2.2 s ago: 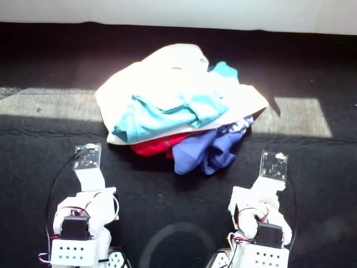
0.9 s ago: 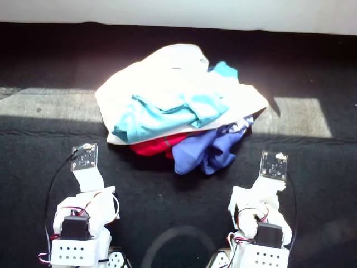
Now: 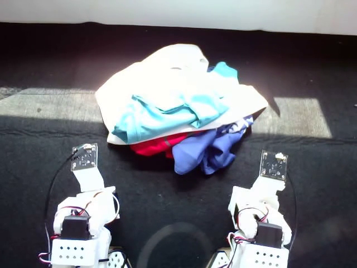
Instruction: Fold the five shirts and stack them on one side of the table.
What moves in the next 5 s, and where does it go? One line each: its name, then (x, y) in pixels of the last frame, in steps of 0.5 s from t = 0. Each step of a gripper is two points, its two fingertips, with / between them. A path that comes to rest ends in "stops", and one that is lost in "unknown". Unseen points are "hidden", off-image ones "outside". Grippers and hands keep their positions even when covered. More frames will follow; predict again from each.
turquoise shirt: (176, 105) (176, 105) (176, 105) (176, 105) (176, 105) (178, 104) (155, 89) (80, 81) (19, 99) (14, 104) (13, 105)
white shirt: (171, 92) (171, 92) (171, 92) (171, 92) (171, 92) (172, 92) (157, 89) (89, 94) (16, 107) (13, 112) (14, 118)
blue shirt: (211, 133) (211, 133) (211, 133) (211, 133) (211, 133) (210, 131) (176, 122) (92, 119) (34, 129) (30, 133) (28, 138)
left gripper: (102, 210)/(108, 209) (93, 176)/(103, 173) (78, 165)/(118, 160) (95, 144)/(139, 148) (127, 134)/(176, 148) (157, 129)/(194, 144) (124, 108)/(137, 112) (55, 78)/(67, 77) outside outside outside

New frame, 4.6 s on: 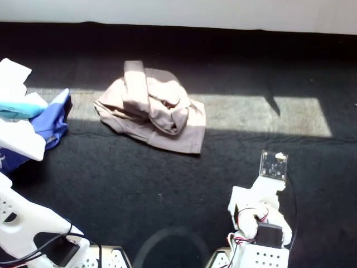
grey printed shirt: (155, 110) (155, 110) (155, 110) (155, 110) (155, 110) (155, 110) (155, 111) (155, 112) (144, 109) (133, 109) (126, 112)
left gripper: outside outside outside (42, 83)/(86, 78) (108, 103)/(148, 117) (132, 103)/(163, 118) (140, 98)/(161, 106) (149, 92)/(159, 94) (92, 91)/(100, 90) (49, 103)/(57, 101) (32, 119)/(38, 117)
right gripper: (248, 212)/(241, 210) (248, 212)/(241, 210) (248, 212)/(241, 210) (248, 212)/(241, 210) (248, 212)/(241, 210) (249, 209)/(242, 208) (250, 205)/(243, 204) (251, 201)/(244, 200) (257, 184)/(249, 184) (240, 158)/(227, 161) (213, 134)/(195, 139)

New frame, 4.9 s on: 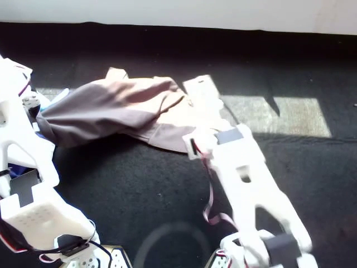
grey printed shirt: (126, 112) (127, 111) (137, 110) (180, 107) (195, 115) (193, 125) (193, 130) (194, 128) (195, 125) (194, 120) (193, 113)
left gripper: (32, 119)/(38, 117) (32, 119)/(38, 117) (42, 117)/(49, 114) (87, 107)/(94, 105) (99, 118)/(107, 116) (100, 125)/(109, 122) (98, 128)/(107, 125) (91, 126)/(99, 123) (84, 123)/(91, 120) (82, 117)/(89, 115) (83, 110)/(90, 108)
right gripper: (214, 134)/(195, 140) (210, 132)/(197, 135) (220, 121)/(214, 123) (283, 83)/(276, 82) (305, 72)/(295, 71) (282, 93)/(261, 94) (257, 113)/(232, 115) (231, 131)/(211, 136) (206, 150)/(190, 156) (209, 136)/(197, 142) (232, 101)/(224, 105)

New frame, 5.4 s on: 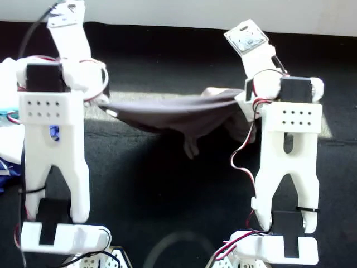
grey printed shirt: (192, 116) (199, 126) (200, 128) (198, 126) (198, 126) (199, 125) (197, 130) (193, 138) (188, 146) (188, 144) (189, 130)
left gripper: (95, 106)/(103, 104) (96, 133)/(104, 131) (90, 134)/(97, 132) (85, 128)/(91, 126) (85, 128)/(91, 126) (86, 134)/(93, 131) (91, 134)/(99, 132) (83, 139)/(90, 137) (71, 146)/(78, 143) stops
right gripper: (255, 95)/(248, 99) (246, 102)/(230, 107) (225, 122)/(205, 129) (201, 147)/(182, 159) (191, 158)/(182, 164) (207, 138)/(200, 142) (226, 143)/(219, 148) (229, 145)/(220, 151) (229, 143)/(216, 150) (223, 146)/(215, 149) (233, 113)/(225, 115)

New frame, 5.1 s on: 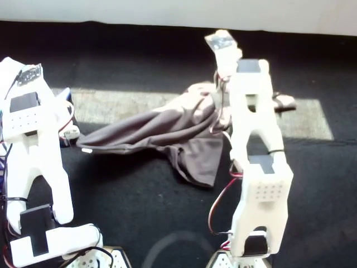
grey printed shirt: (190, 128) (190, 128) (190, 128) (190, 128) (192, 131) (194, 138) (194, 138) (194, 138) (197, 139) (200, 138) (203, 133)
left gripper: (70, 146)/(77, 143) (70, 146)/(77, 143) (70, 146)/(78, 143) (72, 148)/(80, 146) (85, 161)/(94, 160) (109, 176)/(127, 180) (105, 177)/(122, 183) (102, 178)/(117, 185) (109, 189)/(120, 195) (115, 193)/(123, 198) (115, 172)/(124, 176)
right gripper: (235, 106)/(226, 108) (235, 124)/(217, 130) (222, 161)/(204, 169) (218, 172)/(207, 177) (232, 166)/(225, 169) (269, 156)/(262, 156) (270, 156)/(263, 156) (271, 156)/(263, 156) (280, 155)/(273, 155) (287, 152)/(280, 152) (287, 140)/(279, 139)

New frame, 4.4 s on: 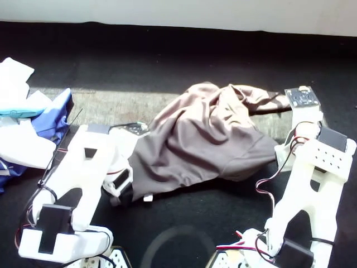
grey printed shirt: (200, 140) (203, 134) (205, 124) (201, 98) (197, 113) (197, 127) (197, 123) (198, 114) (197, 108) (192, 115) (189, 121)
left gripper: (114, 198)/(123, 203) (115, 176)/(124, 181) (109, 147)/(117, 151) (75, 86)/(84, 89) (45, 84)/(56, 87) (26, 77)/(39, 80) (32, 61)/(45, 64) (52, 50)/(63, 52) (71, 44)/(82, 46) (91, 61)/(100, 63) (100, 86)/(108, 87)
right gripper: (287, 155)/(280, 154) (287, 142)/(279, 142) (296, 120)/(288, 120) (346, 61)/(336, 60) (356, 55)/(354, 54) (356, 68)/(356, 66) (356, 59)/(353, 58) (353, 39)/(347, 37) (343, 28)/(334, 27) (303, 58)/(295, 57) (277, 91)/(269, 89)

